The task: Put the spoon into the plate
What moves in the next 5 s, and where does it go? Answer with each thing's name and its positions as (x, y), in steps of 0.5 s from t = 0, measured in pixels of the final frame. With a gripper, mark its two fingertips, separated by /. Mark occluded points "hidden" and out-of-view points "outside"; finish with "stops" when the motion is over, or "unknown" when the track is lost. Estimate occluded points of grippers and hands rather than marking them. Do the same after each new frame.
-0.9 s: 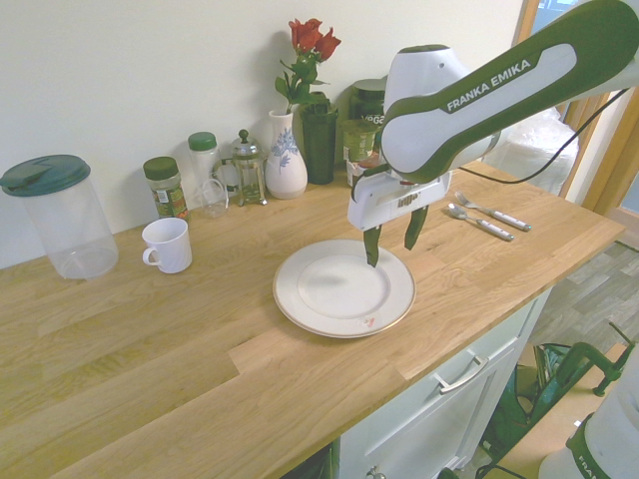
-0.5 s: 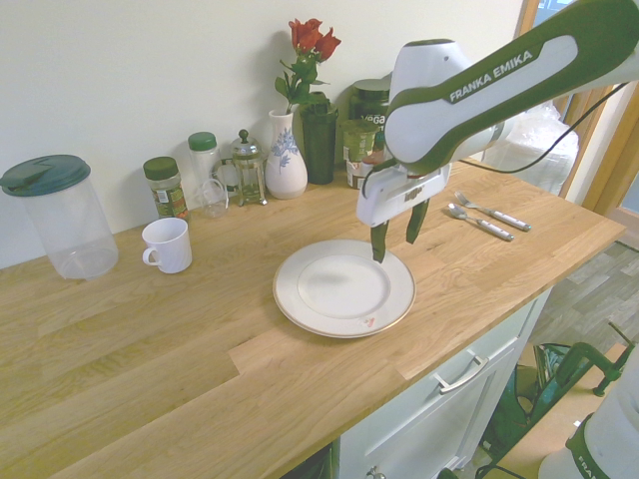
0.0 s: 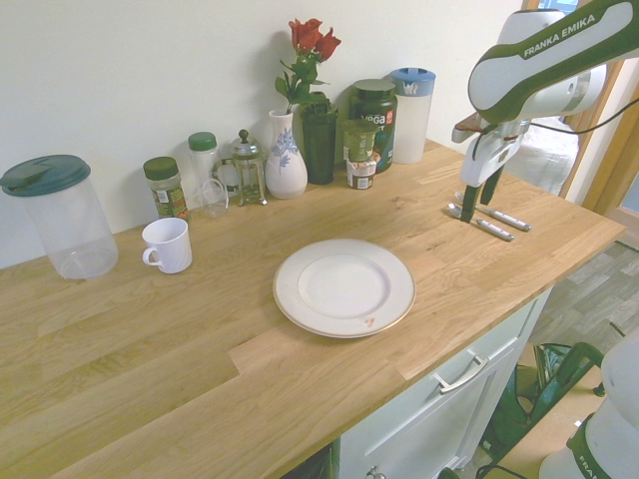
white-handled metal spoon: (480, 223) (480, 223) (480, 223) (480, 223) (477, 225) (477, 223) (469, 206) (423, 202) (373, 244) (359, 276) (350, 295)
robot gripper: (465, 222)/(484, 204) (475, 233)/(495, 217) (474, 237)/(495, 223) (475, 236)/(491, 225) (480, 232)/(486, 228) (481, 229)/(486, 226) (473, 212)/(479, 209) (427, 210)/(434, 206) (377, 252)/(385, 248) (363, 283)/(371, 278) (354, 300)/(361, 296)

